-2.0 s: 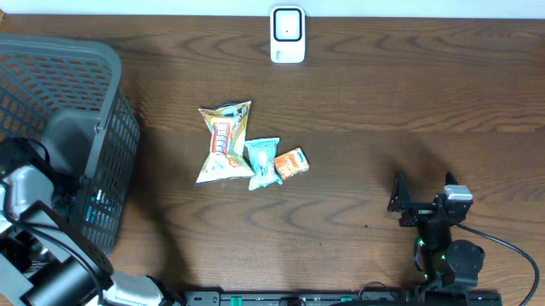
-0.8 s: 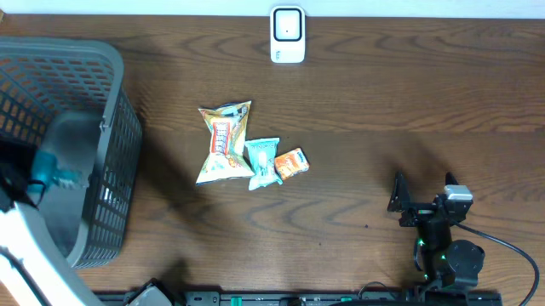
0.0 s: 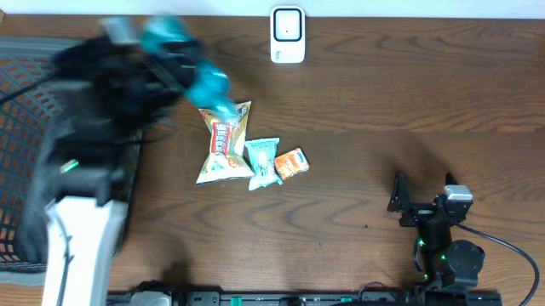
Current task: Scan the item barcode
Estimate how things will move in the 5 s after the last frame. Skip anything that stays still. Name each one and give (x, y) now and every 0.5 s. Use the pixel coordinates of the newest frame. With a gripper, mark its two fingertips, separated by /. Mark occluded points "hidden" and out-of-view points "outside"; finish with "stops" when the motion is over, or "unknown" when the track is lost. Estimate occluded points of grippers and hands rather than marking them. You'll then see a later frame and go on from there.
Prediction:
teal mouthwash bottle: (189, 66) (310, 114) (318, 145) (312, 150) stops
left gripper: (194, 47)/(170, 81) (321, 106)/(295, 114) (333, 137)/(304, 138) (298, 120)/(269, 127) (129, 65)/(135, 104) (70, 104)/(76, 139) (86, 129)/(78, 166) (84, 142)/(76, 172) (74, 134)/(68, 164) (64, 126)/(61, 156) (139, 109)/(139, 137)

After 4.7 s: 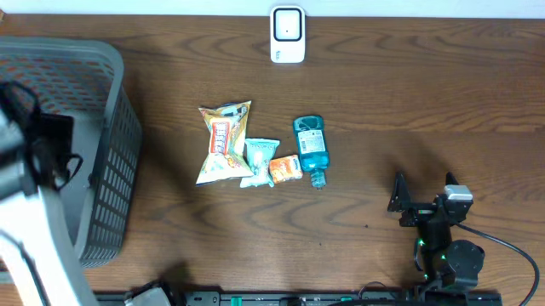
left gripper: (60, 123)/(58, 153) (192, 99)/(193, 126) (291, 103)/(288, 121) (340, 149)/(321, 148) (287, 125)/(296, 120) (165, 56)/(233, 54) (55, 63)/(136, 56) (0, 143)/(50, 125) (12, 175)/(63, 164) (35, 211)/(85, 210) (44, 222)/(94, 224)
right gripper: (399, 173)/(450, 173) (399, 173)/(450, 173) (399, 173)/(450, 173) (399, 173)/(450, 173) (399, 173)/(450, 173) (399, 173)/(450, 173) (388, 177)/(430, 175) (367, 186)/(394, 180) (360, 192)/(377, 184) (365, 192)/(361, 175) (379, 187)/(349, 150)

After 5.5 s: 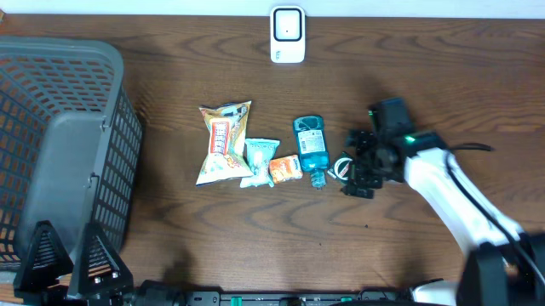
small dark green box with white ring: (346, 169) (348, 176) (353, 164) (354, 152) (354, 150) (356, 153) (357, 157) (351, 161) (347, 169) (343, 158) (337, 139)
left gripper: (44, 222)/(94, 224) (44, 222)/(94, 224) (44, 222)/(94, 224) (43, 223)/(92, 223) (40, 224)/(90, 223) (54, 211)/(103, 207) (74, 196)/(121, 185) (112, 179)/(162, 175) (144, 177)/(194, 179) (154, 204)/(197, 204) (158, 226)/(196, 227)
right gripper: (344, 190)/(347, 140) (336, 187)/(342, 153) (350, 175)/(338, 155) (363, 166)/(337, 141) (371, 165)/(342, 125) (368, 165)/(343, 132) (366, 165)/(345, 139) (361, 168)/(340, 149) (359, 175)/(335, 161) (355, 162)/(330, 149) (336, 123)/(317, 109)

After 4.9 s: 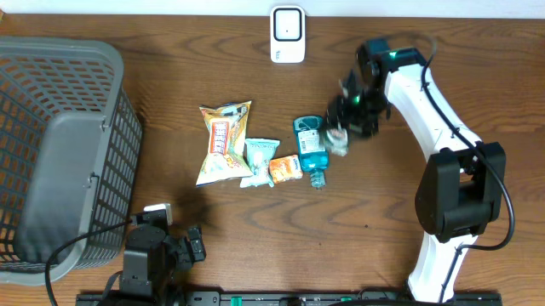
small dark green box with white ring: (337, 139) hidden hidden hidden hidden hidden hidden hidden (543, 153) stops
right gripper: (349, 141)/(325, 129) (301, 74)/(294, 53) (278, 45)/(275, 20) (279, 47)/(277, 22) (364, 44)/(362, 17) (511, 112)/(495, 95) (496, 100)/(473, 80) (468, 82)/(440, 58) (331, 108)/(316, 97) (322, 136)/(297, 128) (313, 137)/(294, 133)

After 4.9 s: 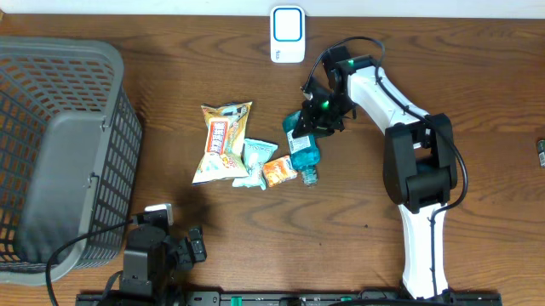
teal mouthwash bottle: (301, 146) (316, 145) (331, 144) (338, 144) (338, 145) (332, 145) (326, 146) (315, 156) (312, 165) (310, 162) (318, 116)
right gripper: (312, 138)/(292, 133) (324, 135)/(305, 133) (337, 131)/(318, 133) (341, 130)/(323, 135) (339, 131)/(322, 143) (336, 131)/(319, 144) (329, 133)/(313, 146) (318, 141)/(301, 155) (314, 149)/(301, 164) (310, 144)/(298, 159) (321, 102)/(307, 118)

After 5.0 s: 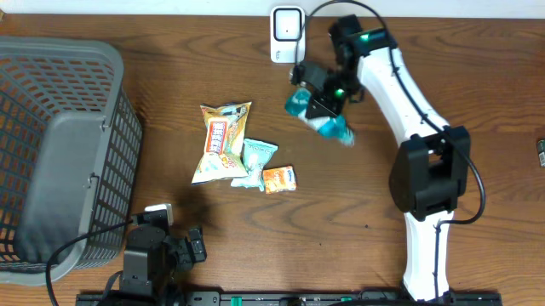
teal mouthwash bottle: (318, 116) hidden hidden (334, 31) (375, 40) hidden hidden (543, 140) stops
right gripper: (321, 102)/(307, 118) (291, 30)/(281, 51) (296, 20)/(284, 41) (326, 18)/(314, 41) (413, 45)/(397, 66) (538, 102)/(516, 110) (521, 104)/(499, 87) (400, 87)/(366, 70) (296, 142)/(280, 143) (290, 167)/(274, 169) (288, 174)/(273, 181)

